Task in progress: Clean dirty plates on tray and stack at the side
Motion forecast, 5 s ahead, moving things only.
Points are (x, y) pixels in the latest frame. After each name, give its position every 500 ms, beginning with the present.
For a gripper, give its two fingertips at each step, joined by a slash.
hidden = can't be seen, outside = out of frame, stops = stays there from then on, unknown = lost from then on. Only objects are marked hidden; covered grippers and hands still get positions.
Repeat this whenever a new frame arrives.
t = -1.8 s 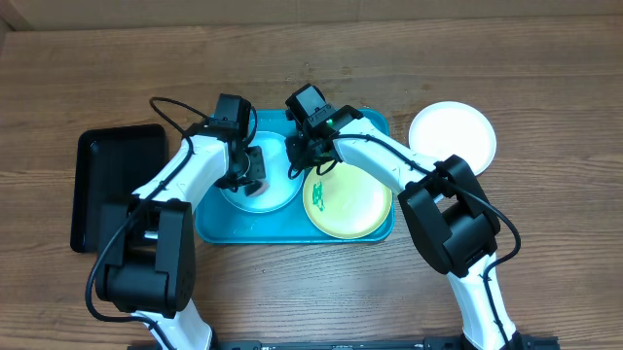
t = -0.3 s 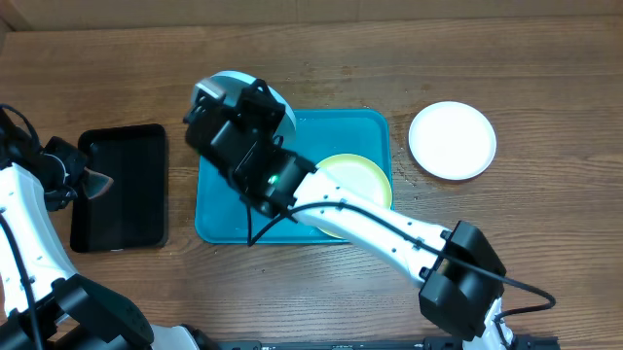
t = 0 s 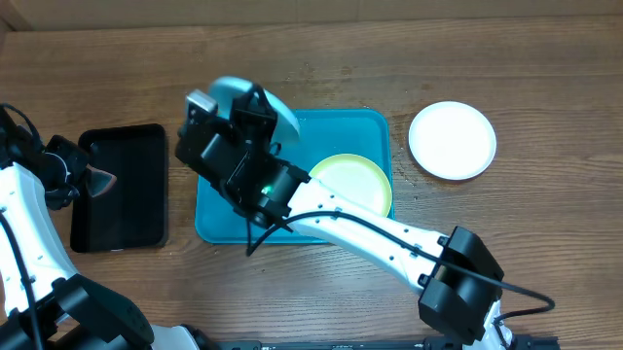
light blue plate: (254, 118) (326, 106) (435, 107) (457, 129) (454, 139) stops
yellow plate: (348, 196) (348, 196) (348, 196) (348, 196) (348, 196) (348, 196) (348, 196) (348, 196) (348, 196) (339, 196) (325, 191)
pink and green sponge: (99, 181) (101, 180) (100, 178) (100, 177) (100, 177) (100, 177) (100, 177) (101, 176) (101, 176) (101, 176) (113, 169)
robot's right gripper: (266, 100)/(266, 99) (334, 84)/(334, 83) (493, 114)/(493, 114) (514, 136)/(516, 137) (467, 126)/(491, 135) (378, 156)/(404, 152) (371, 180)/(396, 175) (377, 191)/(397, 189) (378, 193)/(395, 191) (365, 196)/(379, 194) (361, 185)/(367, 185)

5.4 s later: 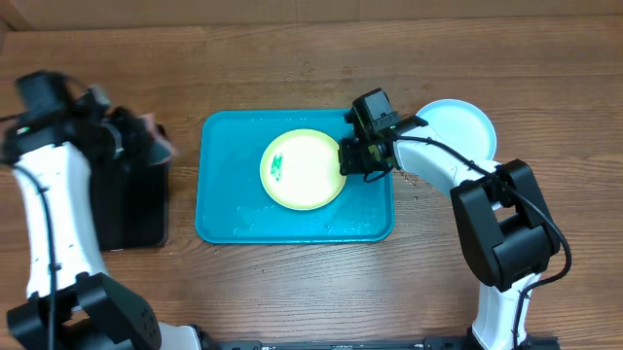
yellow plate: (303, 169) (294, 169) (293, 169) (291, 171) (289, 172) (288, 172) (289, 172) (289, 172) (287, 170) (286, 167) (289, 157)
pink and green sponge: (158, 142) (265, 155) (297, 169) (274, 168) (259, 149) (267, 157) (272, 162) hidden hidden hidden (216, 119)
robot's left gripper: (158, 138)/(158, 138) (267, 148)/(268, 148) (299, 165)/(299, 165) (256, 165)/(256, 165) (272, 133)/(273, 133) (280, 157)/(280, 157) (246, 155)/(246, 155) (223, 140)/(224, 140) (280, 154)/(281, 154) (249, 156)/(250, 156) (235, 124)/(235, 124)
robot's right gripper: (346, 164)/(346, 164) (337, 163)/(337, 163) (338, 164)/(338, 164) (338, 165)/(338, 165) (335, 167)/(335, 167) (335, 167)/(335, 167) (332, 169)/(332, 169) (336, 168)/(336, 168) (336, 167)/(336, 167) (334, 166)/(334, 166) (343, 158)/(344, 158)

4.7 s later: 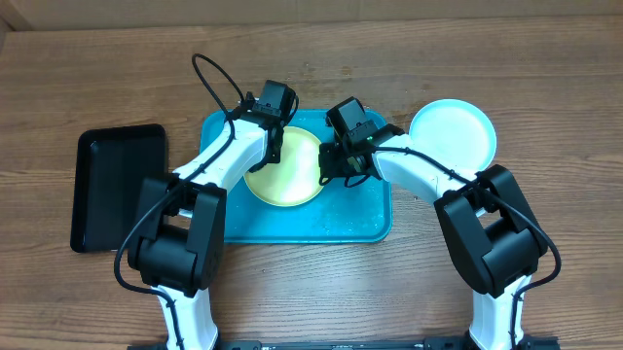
yellow plate: (285, 166) (291, 151) (268, 148) (277, 166) (291, 170) (288, 172) (274, 192) (275, 196) (285, 177) (287, 171) (283, 167)
pink and green sponge: hidden (216, 119) (161, 154) (214, 158) (273, 172) (256, 169) hidden hidden (257, 158) hidden hidden
robot's left gripper: (244, 148)/(244, 148) (205, 113)/(206, 113) (157, 143)/(158, 143) (221, 135)/(222, 135) (270, 169)/(270, 168) (250, 156)/(251, 156) (250, 137)/(250, 137) (247, 153)/(248, 153) (251, 154)/(251, 154) (262, 156)/(263, 156) (246, 144)/(247, 144)
robot's right gripper: (333, 166)/(333, 166) (335, 137)/(335, 137) (301, 126)/(301, 126) (337, 146)/(337, 146) (335, 162)/(335, 162) (332, 166)/(332, 166) (319, 183)/(319, 183) (318, 179)/(318, 179) (330, 164)/(330, 164) stops

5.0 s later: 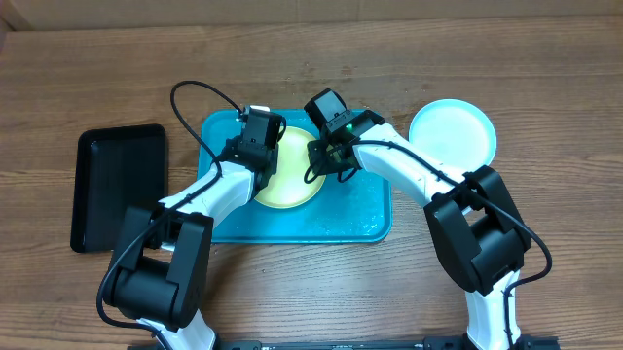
yellow plate: (283, 167) (284, 171) (282, 172) (282, 172) (281, 177) (282, 178) (280, 175) stops
robot's left gripper: (246, 144)/(247, 144) (254, 121)/(254, 121) (269, 143)/(269, 143) (249, 149)/(250, 149) (245, 157)/(246, 157) (260, 173)/(260, 173) (251, 130)/(251, 130) (259, 150)/(259, 150) (250, 163)/(251, 163) (255, 139)/(255, 139) (246, 159)/(246, 159)

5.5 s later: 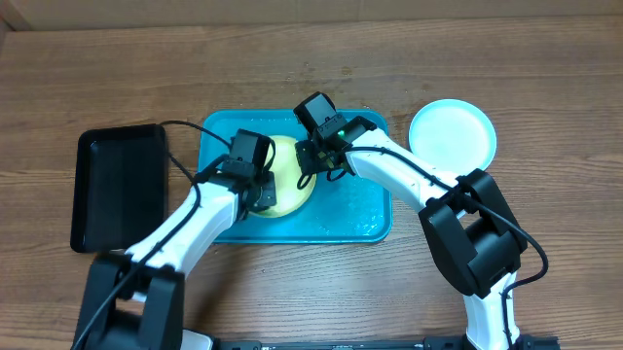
yellow plate: (274, 176) (275, 161) (273, 138) (270, 132) (276, 136) (300, 133) (352, 110) (403, 120) (453, 139) stops
pink and green sponge: (261, 199) hidden hidden hidden hidden (119, 195) stops
robot's left gripper: (255, 189)/(256, 189) (176, 153)/(176, 153) (112, 173)/(112, 173) (113, 191)/(121, 182) (88, 168)/(112, 142) (82, 172)/(116, 134) (90, 179)/(123, 142) stops
robot's right gripper: (316, 158)/(316, 158) (320, 147)/(320, 147) (304, 114)/(304, 114) (290, 112)/(290, 112) (289, 102)/(289, 102) (298, 90)/(298, 90) (394, 98)/(394, 98) (503, 134)/(503, 134) (492, 142)/(512, 153) (483, 159)/(516, 175) (449, 188)/(497, 207)

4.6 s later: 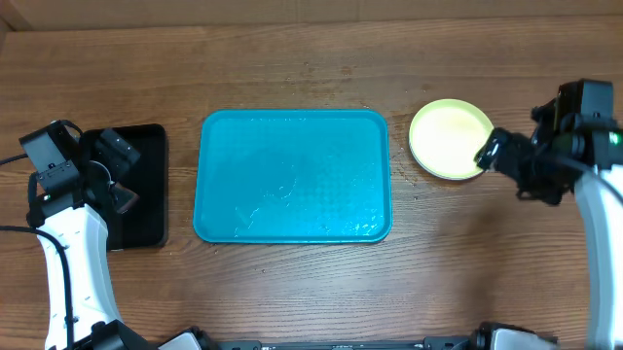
robot's left gripper: (92, 180)/(124, 143) (92, 180)/(124, 143) (92, 180)/(124, 143) (92, 180)/(125, 143) (92, 180)/(125, 143) (92, 180)/(125, 143) (92, 180)/(125, 143) (92, 180)/(125, 143) (92, 180)/(125, 143) (95, 192)/(128, 154) (111, 196)/(149, 163)
robot's right gripper: (471, 164)/(519, 185) (447, 188)/(496, 207) (442, 162)/(489, 178) (420, 187)/(465, 179) (423, 217)/(467, 202) (437, 202)/(485, 193) (452, 198)/(503, 197) stops

